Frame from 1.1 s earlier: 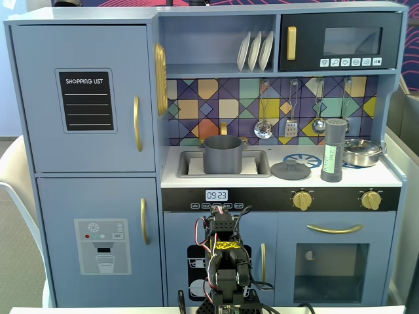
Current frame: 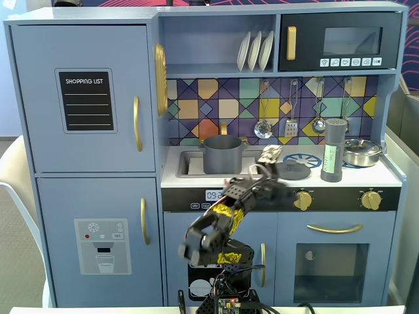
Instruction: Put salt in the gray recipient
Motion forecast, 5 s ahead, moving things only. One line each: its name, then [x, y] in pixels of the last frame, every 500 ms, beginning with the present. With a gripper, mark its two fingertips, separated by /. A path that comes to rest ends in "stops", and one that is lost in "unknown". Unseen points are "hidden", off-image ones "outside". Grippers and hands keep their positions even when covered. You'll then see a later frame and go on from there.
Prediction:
gray salt shaker: [333, 150] [333, 150] [334, 150] [334, 149] [308, 125] [246, 110] [212, 106] [210, 111] [210, 117] stops
black robot gripper: [285, 189]/[294, 192] [299, 175]/[313, 177] [312, 161]/[332, 161] [325, 147]/[352, 146] [301, 119]/[318, 129] [246, 102]/[245, 119] [220, 98]/[205, 114] [218, 103]/[202, 118] [218, 110]/[202, 124] stops

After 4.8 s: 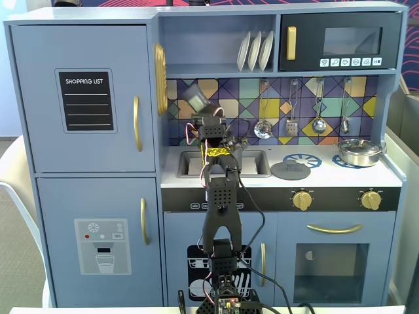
gray salt shaker: [209, 113] [212, 117] [208, 107] [298, 105] [346, 148] [333, 150] stops
black robot gripper: [217, 107]/[202, 120] [220, 110]/[204, 124] [215, 101]/[200, 116] [292, 99]/[308, 112] [336, 146]/[361, 145] [323, 147]/[348, 144] [324, 147]/[349, 146] [306, 151]/[329, 150] [260, 159]/[275, 158] [213, 166]/[221, 166] [217, 207]/[221, 207]

